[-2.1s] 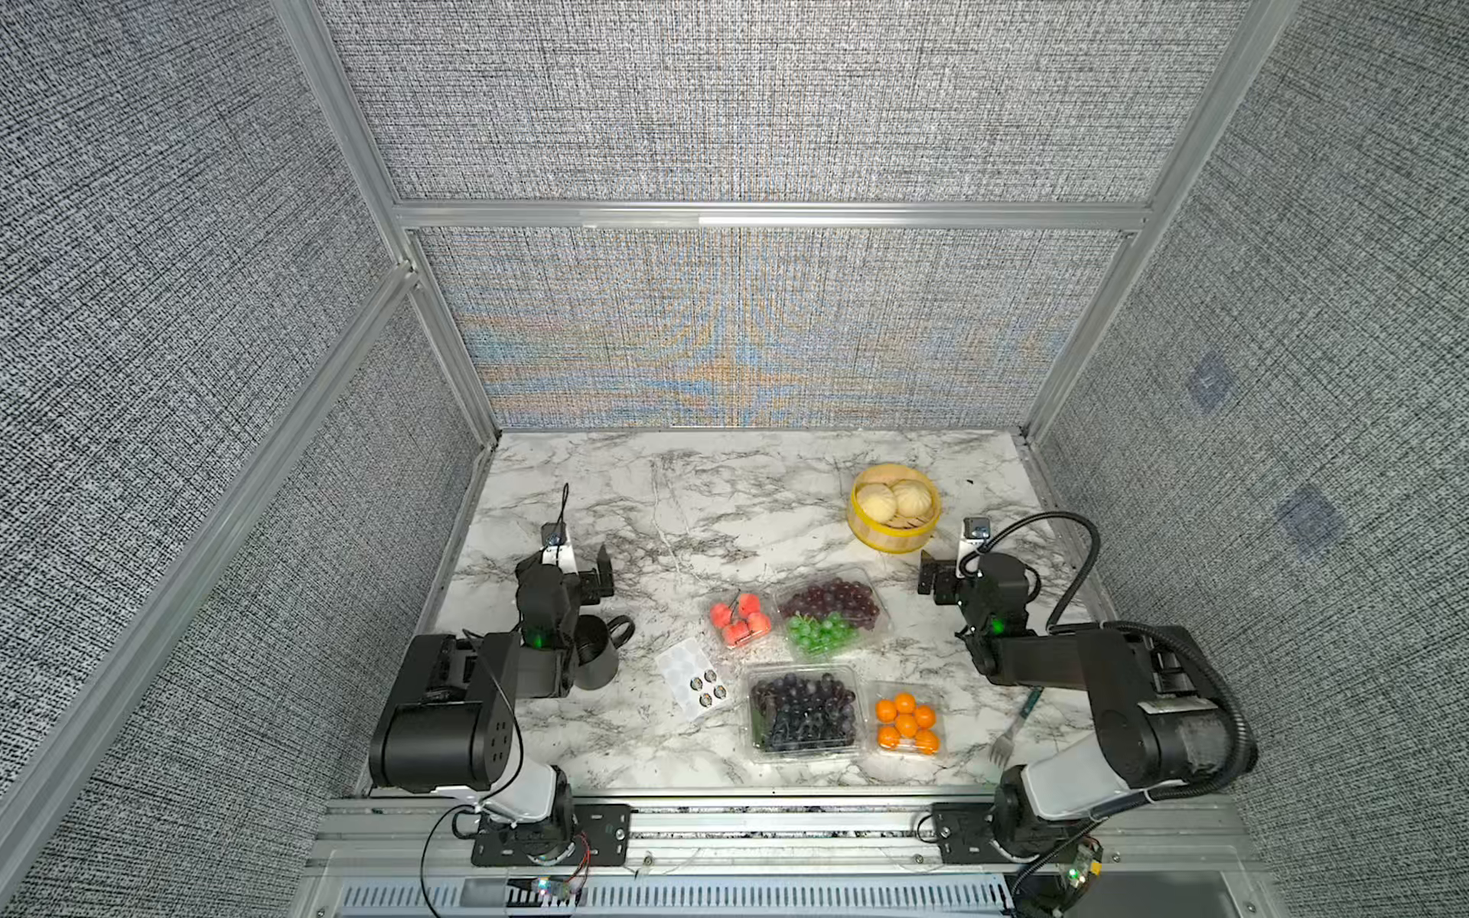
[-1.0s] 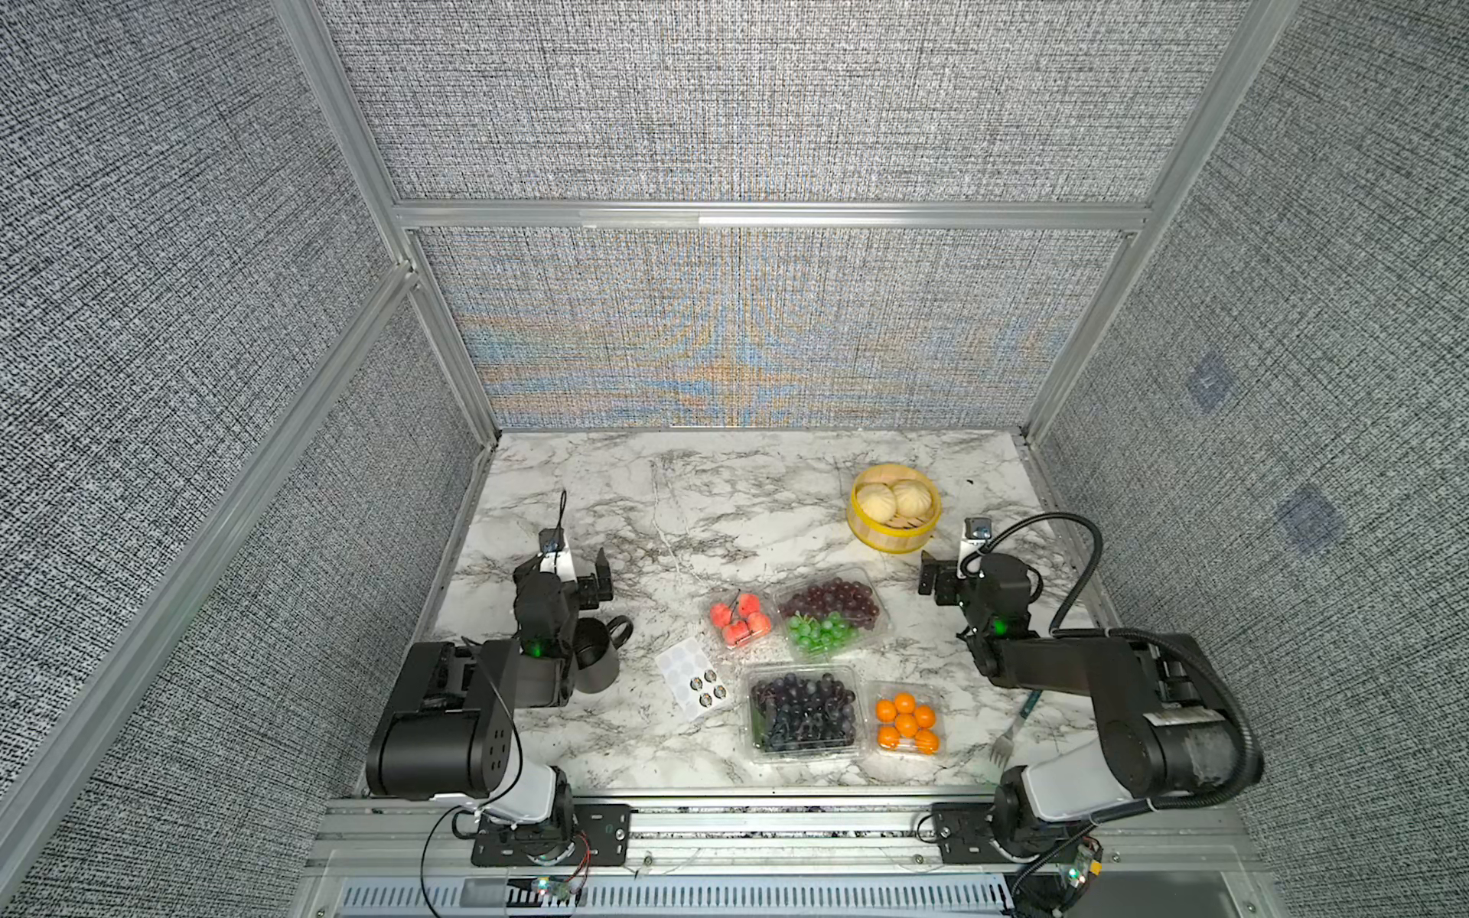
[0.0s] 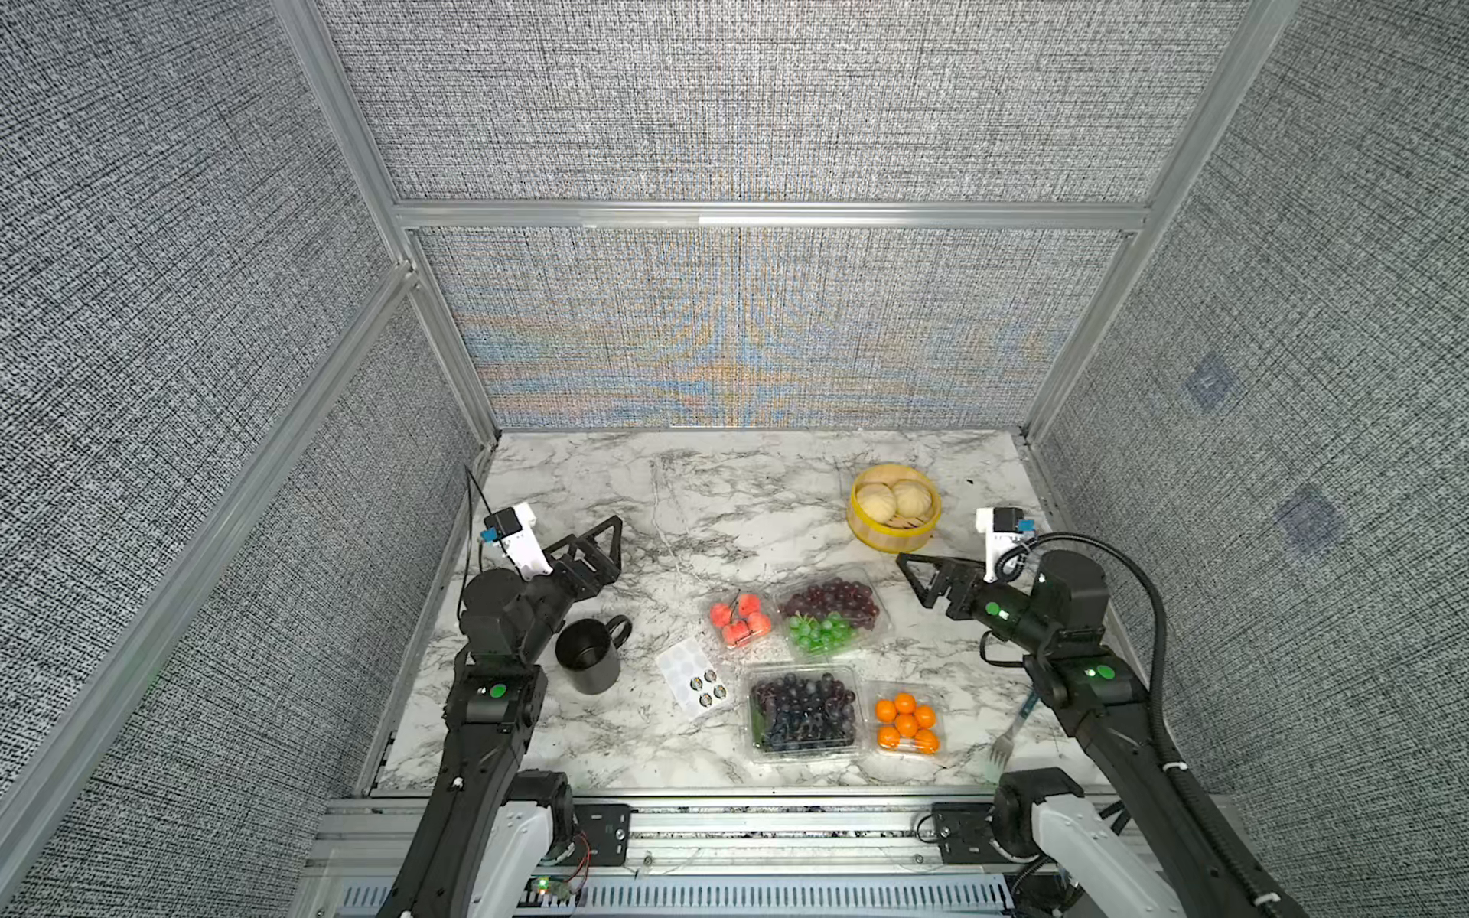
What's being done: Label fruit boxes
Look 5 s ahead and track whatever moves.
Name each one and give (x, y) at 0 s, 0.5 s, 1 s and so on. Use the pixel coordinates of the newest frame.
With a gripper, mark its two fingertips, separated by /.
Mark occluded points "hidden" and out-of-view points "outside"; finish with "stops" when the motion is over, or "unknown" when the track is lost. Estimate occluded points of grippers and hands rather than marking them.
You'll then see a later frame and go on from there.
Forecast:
white sticker sheet: (695, 677) (695, 677) hidden hidden hidden (694, 678) (688, 686) (690, 684) (719, 642) (752, 616) (776, 600)
small round fruit label: (695, 684) (695, 684) hidden hidden hidden hidden hidden hidden (716, 651) (747, 626) (770, 611)
robot's left gripper: (577, 537)/(618, 521) (631, 624)/(683, 614) (654, 679)/(714, 677) (652, 686)/(710, 681) (659, 667)/(716, 664) (661, 668)/(700, 667) (676, 675)/(693, 675) (691, 656)/(695, 656) (715, 607)/(720, 609) (761, 584)/(766, 587) (778, 582)/(784, 587)
robot's right gripper: (899, 557)/(933, 560) (855, 594)/(895, 584) (853, 602)/(894, 592) (849, 603)/(890, 593) (849, 602)/(891, 592) (853, 601)/(895, 591) (854, 602)/(897, 592) (829, 620)/(861, 603) (778, 646)/(788, 619) (767, 639)/(768, 615) (768, 615)/(768, 615)

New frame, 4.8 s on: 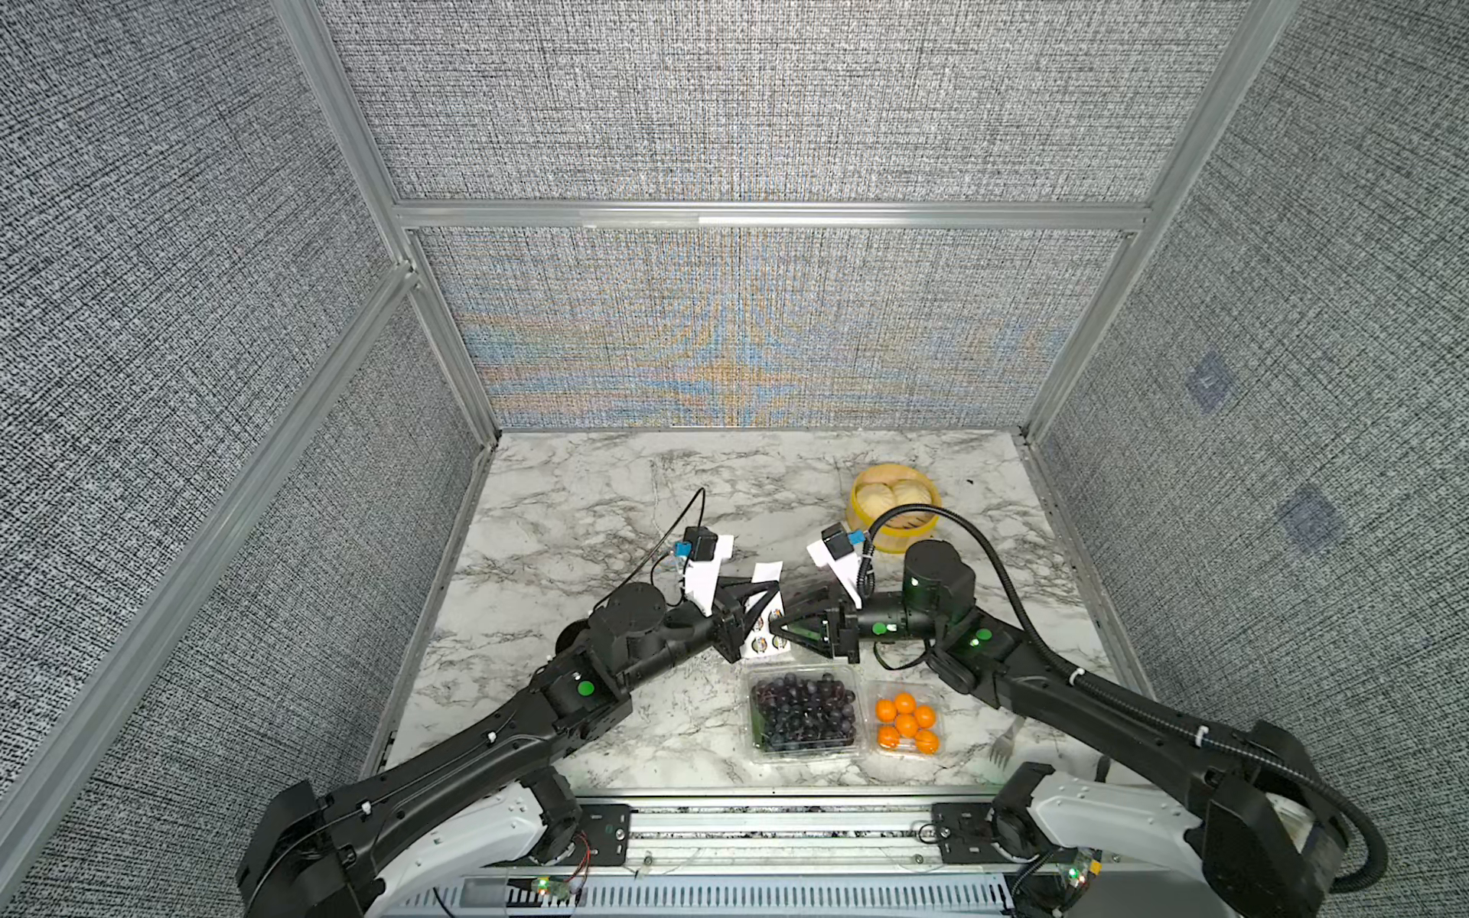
white sticker sheet: (764, 610) (795, 584) (813, 569) (821, 585) (816, 588) stops
small round fruit label: (760, 622) (786, 596) (808, 586) (816, 605) (814, 607) (810, 604) stops
robot's left gripper: (772, 581)/(777, 585) (754, 554)/(787, 581) (792, 556)/(810, 597) (796, 586)/(798, 614) (802, 600)/(802, 604) (796, 606)/(796, 610) (798, 609)/(798, 611) (803, 608)/(803, 610) (806, 602)/(806, 604) (800, 601)/(800, 603) (793, 599)/(794, 600)
robot's right gripper: (770, 626)/(771, 614) (797, 600)/(797, 599) (826, 589)/(826, 589) (837, 607)/(837, 607) (830, 607)/(830, 606) (828, 600)/(828, 600) (824, 600)/(824, 599) (815, 599)/(815, 599) (816, 609)/(816, 608) stops

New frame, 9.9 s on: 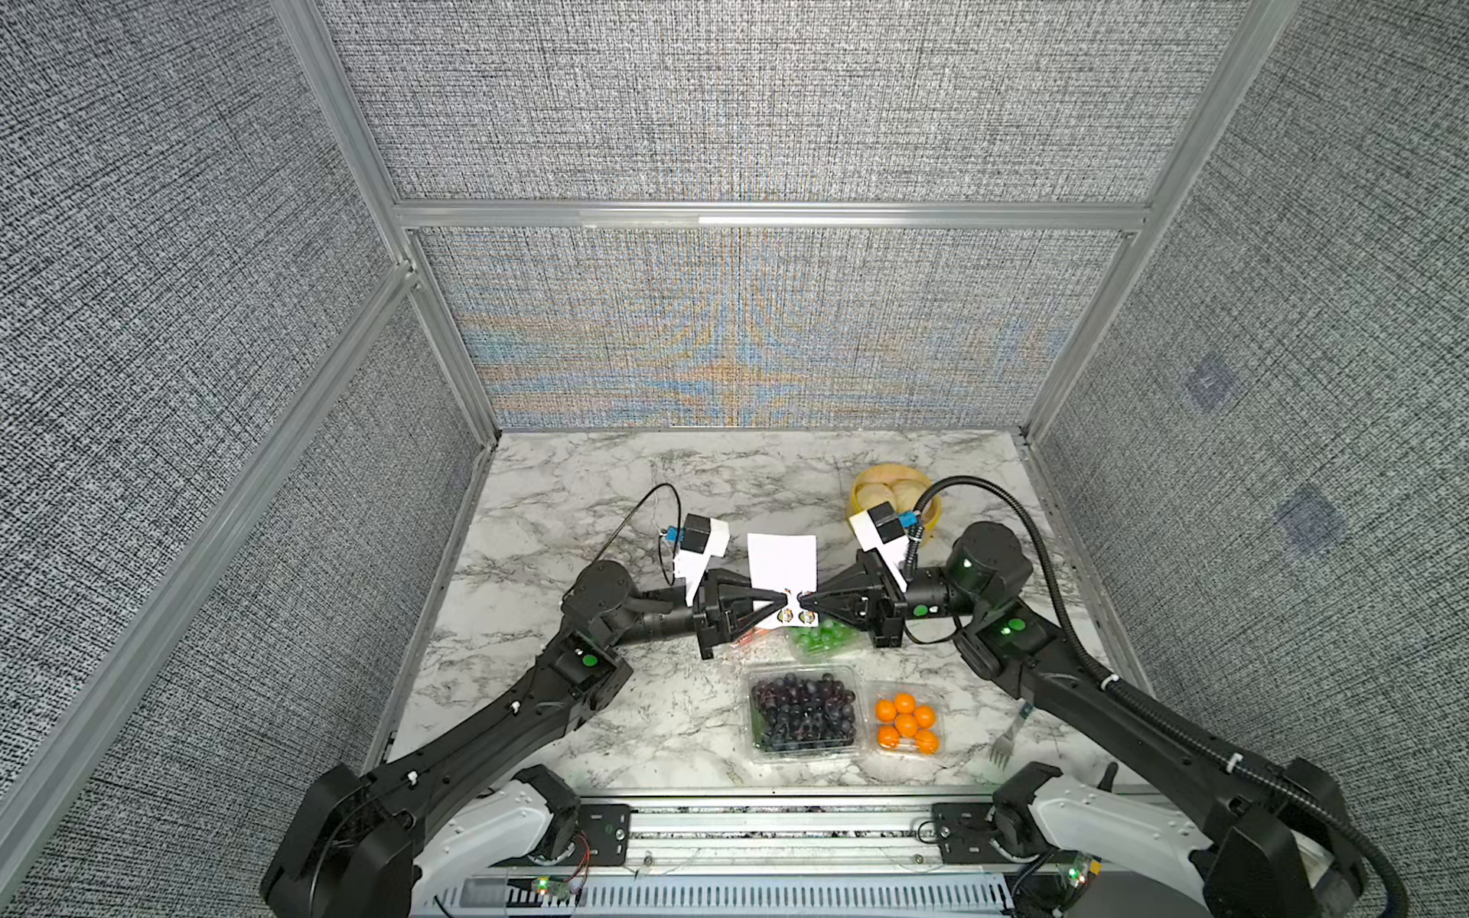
white sticker sheet: (783, 581) (784, 584) (785, 590) (783, 594) (769, 564) (762, 564) (757, 569) (740, 561) (739, 588) stops
small round fruit label: (785, 599) (787, 601) (787, 606) (787, 606) (775, 569) (772, 568) (771, 571) (812, 563) hidden hidden hidden
robot's left gripper: (784, 592)/(785, 598) (779, 587)/(783, 606) (771, 592)/(774, 606) (774, 602)/(774, 603) (762, 574)/(763, 574) (762, 570)/(763, 571) (763, 575)/(763, 576) (743, 567)/(744, 567) (738, 592)/(739, 593) stops
robot's right gripper: (801, 602)/(801, 601) (803, 603)/(803, 603) (804, 608)/(804, 608) (802, 606)/(802, 604) (798, 590)/(813, 562) (774, 581)/(788, 564) (778, 572)/(779, 571) (811, 564)/(811, 564) (827, 569)/(828, 569) (836, 586)/(837, 585) (834, 607)/(834, 606)

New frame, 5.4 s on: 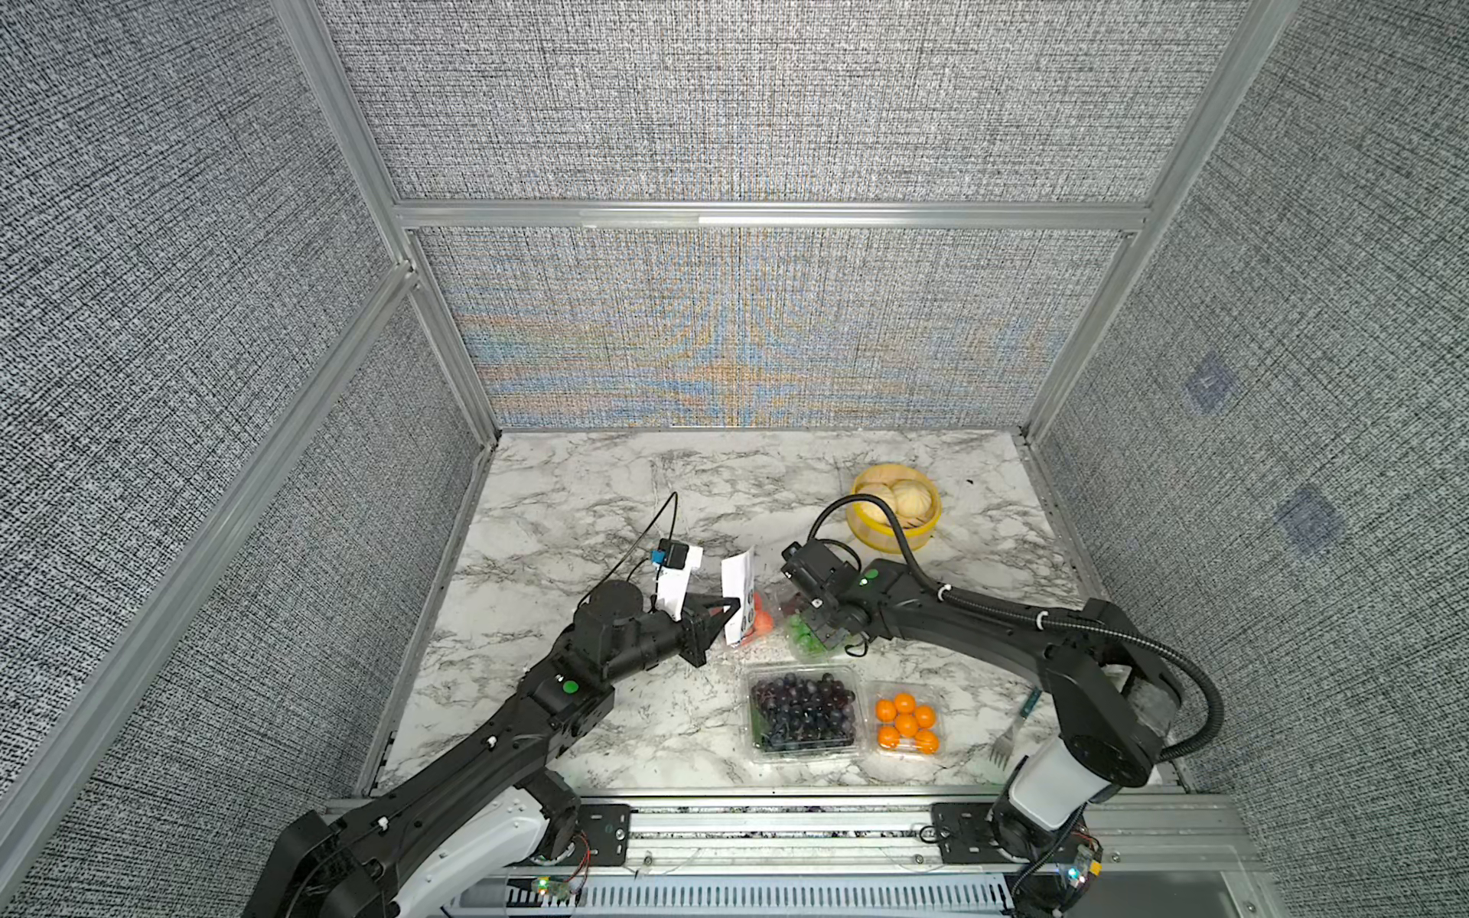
white sticker sheet: (737, 597) (734, 600) (734, 606) (719, 615) (710, 643) (703, 670) (698, 677) stops
robot's left gripper: (738, 602)/(738, 603) (735, 605)/(736, 605) (734, 610)/(735, 610) (728, 621)/(729, 621) (709, 652)/(709, 652) (690, 681)/(691, 681) (649, 685)/(689, 680) (659, 686)/(714, 683) (662, 682)/(718, 682) (659, 685)/(710, 682) (673, 680)/(695, 679)
robot's right gripper: (832, 609)/(833, 609) (815, 613)/(832, 601) (833, 607)/(834, 607) (831, 614)/(835, 611) (832, 605)/(838, 601) (830, 606)/(833, 604) (809, 612)/(845, 589) (815, 604)/(867, 575) stops

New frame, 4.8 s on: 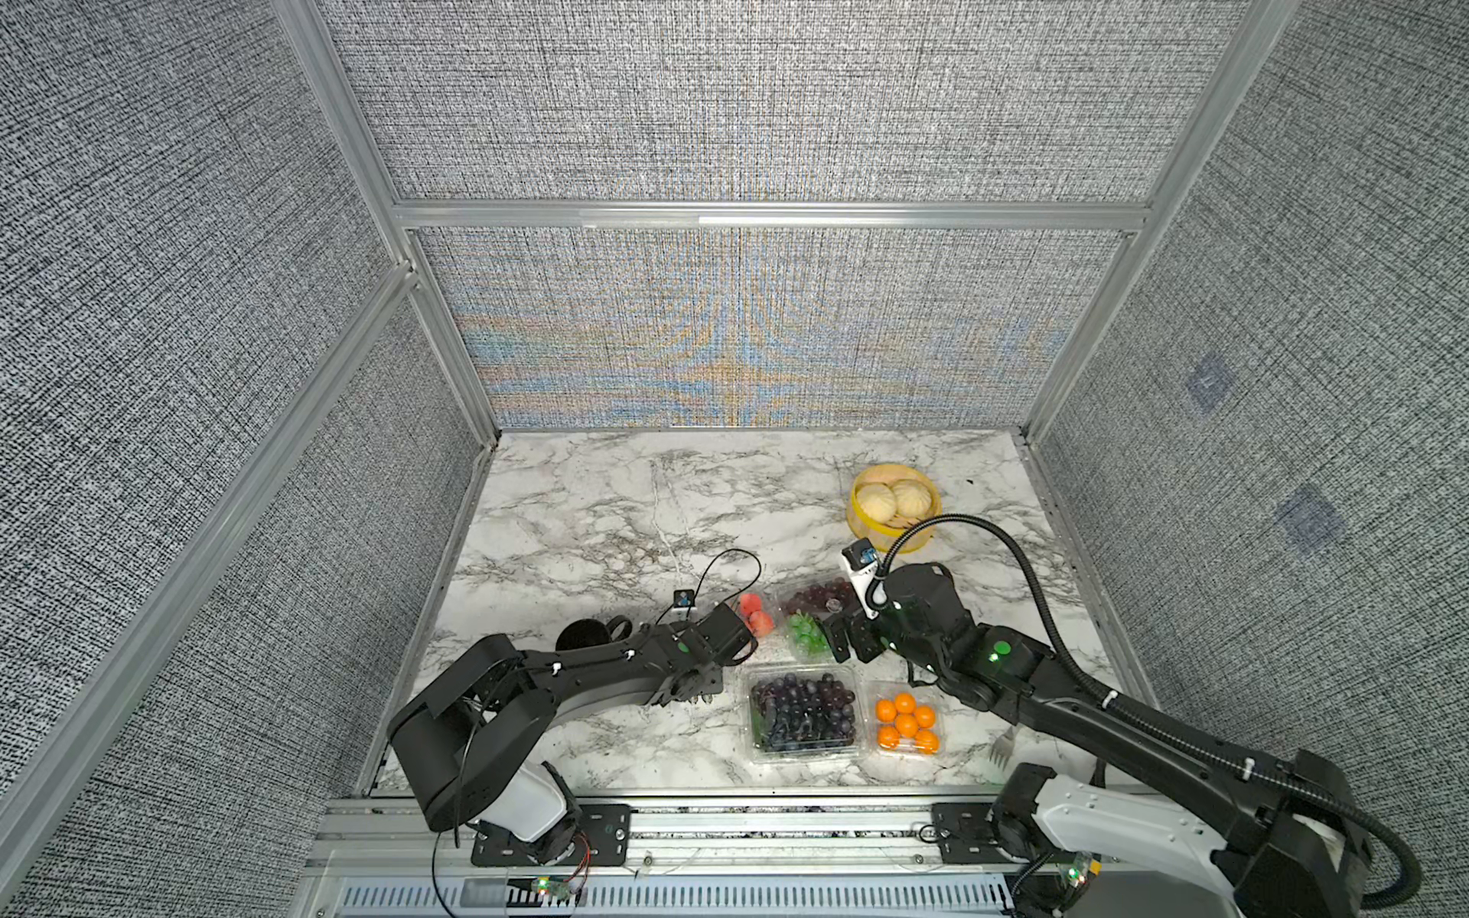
white sticker sheet: (695, 672) (688, 664) (704, 620) (752, 590) (764, 588) (784, 585) (798, 613) (792, 619) (785, 620) stops
robot's left gripper: (670, 679)/(703, 677) (678, 671)/(689, 670) (708, 617)/(716, 618) (755, 582)/(763, 586) (763, 579)/(772, 584) (754, 579)/(786, 617) (790, 596)/(807, 652) (801, 622)/(802, 624) (794, 623)/(794, 624) (797, 628)/(798, 630) (802, 636)/(802, 637)
robot's right gripper: (815, 616)/(864, 584) (804, 626)/(849, 591) (784, 630)/(817, 592) (763, 625)/(772, 592) (762, 610)/(763, 609) (795, 610)/(795, 609) (813, 646)/(813, 645) (809, 643)/(809, 643) (813, 636)/(812, 629) stops

